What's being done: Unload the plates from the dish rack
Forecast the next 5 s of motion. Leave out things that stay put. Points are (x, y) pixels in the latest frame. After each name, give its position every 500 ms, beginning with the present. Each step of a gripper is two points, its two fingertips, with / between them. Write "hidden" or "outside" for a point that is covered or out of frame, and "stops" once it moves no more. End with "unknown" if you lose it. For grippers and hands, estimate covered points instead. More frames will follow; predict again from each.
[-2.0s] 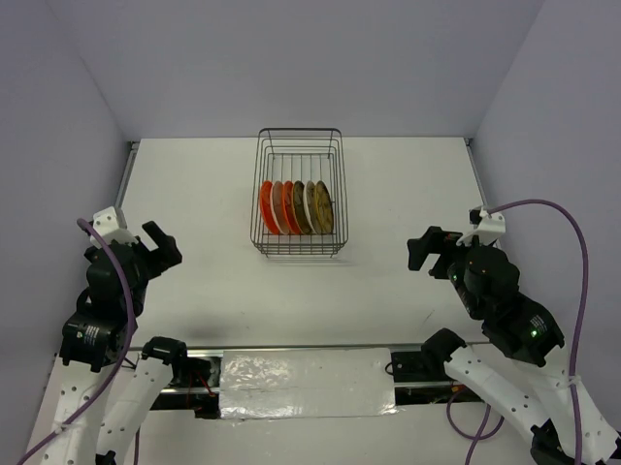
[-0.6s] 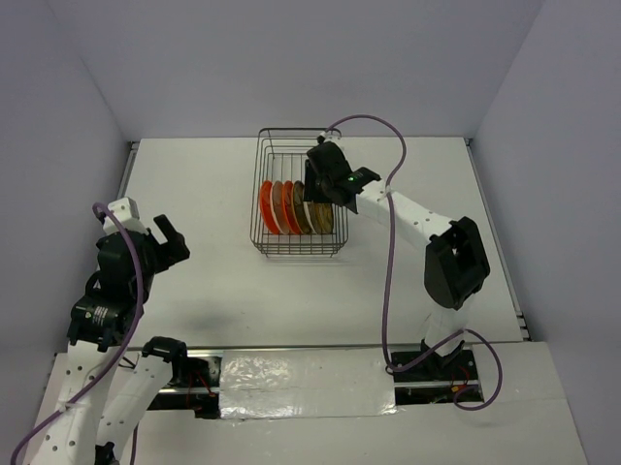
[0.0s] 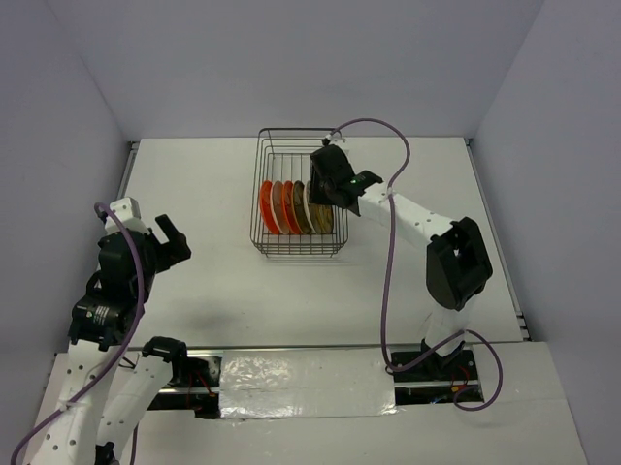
yellow patterned plate: (324, 207) (326, 201) (349, 161) (400, 197) (393, 192) stops
yellow patterned plate: (302, 207) (302, 207) (302, 207) (302, 207) (302, 207) (302, 207) (302, 206) (299, 197) (293, 171) (342, 191) (399, 190)
robot's left gripper: (148, 247)/(183, 234) (150, 247)/(185, 235) (151, 246)/(186, 234) (157, 232)/(193, 221) (256, 177)/(286, 178) (281, 186)/(296, 188) (289, 197)/(292, 198) (288, 180)/(290, 180) (273, 162)/(276, 162) (287, 182)/(316, 184) (250, 193)/(284, 193)
robot's right gripper: (313, 195)/(324, 196) (314, 197)/(316, 197) (345, 145)/(346, 145) (386, 182)/(388, 183) (375, 190)/(407, 198) (389, 208)/(420, 220) (388, 212)/(419, 222) (385, 213)/(417, 224) (333, 202)/(355, 204) (342, 193)/(344, 194) (419, 193)/(420, 195)

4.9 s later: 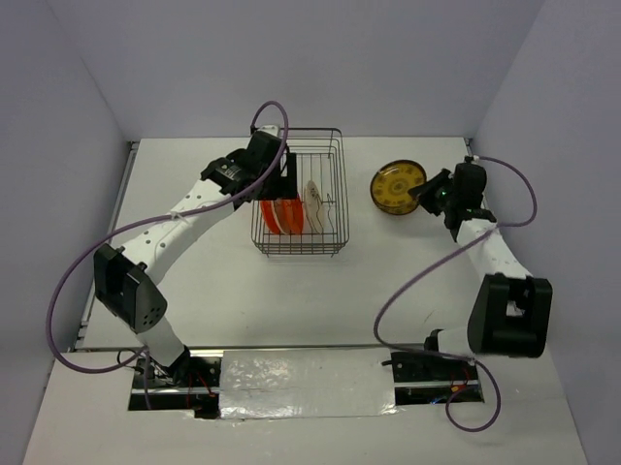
cream plate with dark patch: (279, 207) (279, 207) (279, 207) (279, 207) (279, 207) (279, 206) (278, 204) (277, 186) (292, 186) (324, 210) (366, 241)
robot's left gripper: (257, 191)/(291, 191) (243, 193)/(277, 192) (246, 190)/(273, 190) (253, 195)/(271, 196) (247, 189)/(270, 188) (260, 189)/(276, 189) (268, 197)/(270, 197) (257, 164)/(259, 164) (267, 179)/(269, 179) (276, 187)/(309, 190) (294, 187)/(323, 191)
robot's right gripper: (410, 191)/(412, 193) (406, 187)/(421, 205) (397, 200)/(423, 217) (388, 196)/(419, 211) (383, 206)/(414, 218) (381, 210)/(411, 221) (380, 210)/(411, 222) (365, 208)/(394, 217) (316, 194)/(332, 194) (371, 206)/(372, 207) (405, 253)/(414, 262)

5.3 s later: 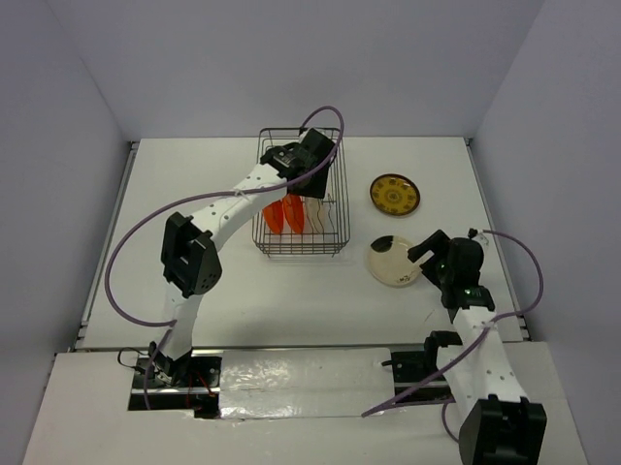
cream plate with dark patch: (314, 207) (312, 207) (315, 192) (338, 205) (375, 222) (393, 245) (394, 259) stops
orange plate: (294, 207) (293, 207) (295, 209) (297, 209) (297, 208) (297, 208) (297, 208) (297, 208) (297, 208) (295, 189) (301, 183)
robot's left gripper: (291, 189)/(315, 193) (302, 197)/(310, 199) (302, 182)/(306, 183) (320, 186)/(324, 187) (307, 199)/(338, 201) (263, 201)/(298, 203) (256, 201)/(291, 204) (258, 200)/(292, 203) (281, 191)/(298, 193) (283, 191)/(283, 191) (276, 176)/(276, 176)
robot's right gripper: (410, 250)/(431, 271) (412, 244)/(436, 262) (410, 240)/(434, 258) (355, 221)/(371, 221) (377, 218)/(379, 218) (408, 245)/(411, 247) (397, 254)/(425, 269) (397, 249)/(427, 264) (402, 236)/(432, 250) (402, 235)/(433, 249) (366, 225)/(385, 224)

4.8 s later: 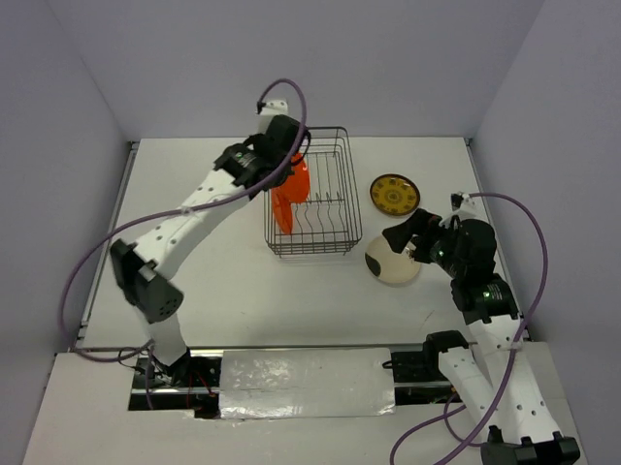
orange plate: (294, 177) (313, 206) (333, 247) (338, 277) (335, 292) (332, 304) stops
orange plate: (282, 207) (282, 207) (282, 207) (282, 207) (282, 207) (282, 207) (280, 205) (278, 180) (318, 221) (335, 253) (335, 280)
robot's left gripper: (274, 164)/(274, 164) (302, 215)/(302, 215) (286, 215)/(314, 217) (233, 208)/(266, 203) (242, 203)/(271, 201) (261, 193)/(281, 194) (267, 193)/(269, 193) (258, 163)/(259, 164) (302, 203)/(303, 203) (293, 216)/(317, 221) (225, 233)/(258, 236)
robot's right gripper: (384, 230)/(411, 238) (357, 223)/(369, 220) (351, 236)/(352, 236) (354, 288)/(356, 289) (341, 290)/(370, 293) (366, 270)/(398, 277) (369, 272)/(402, 279) (366, 267)/(396, 274) (339, 241)/(358, 241) (354, 238)/(356, 238) (349, 298)/(351, 298)

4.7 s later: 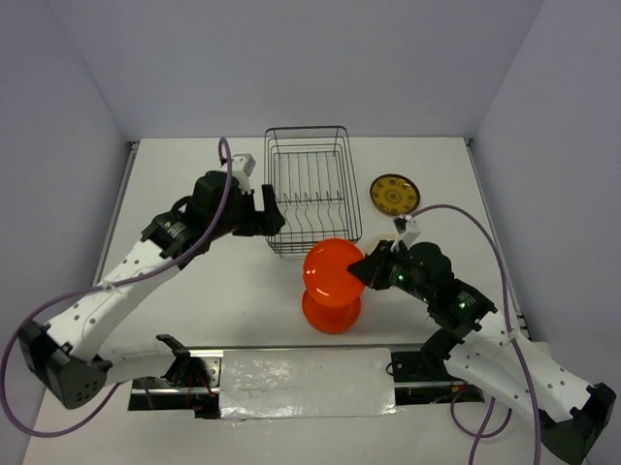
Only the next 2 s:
orange plate: (334, 272) (335, 288) (336, 302) stops
robot's left gripper: (252, 218)/(284, 220) (221, 246)/(254, 251) (216, 251)/(249, 256) (195, 250)/(230, 249) (139, 255)/(177, 241)
robot's right gripper: (349, 267)/(352, 267) (347, 300)/(349, 300) (340, 294)/(367, 293) (348, 288)/(376, 287) (431, 220)/(473, 228)

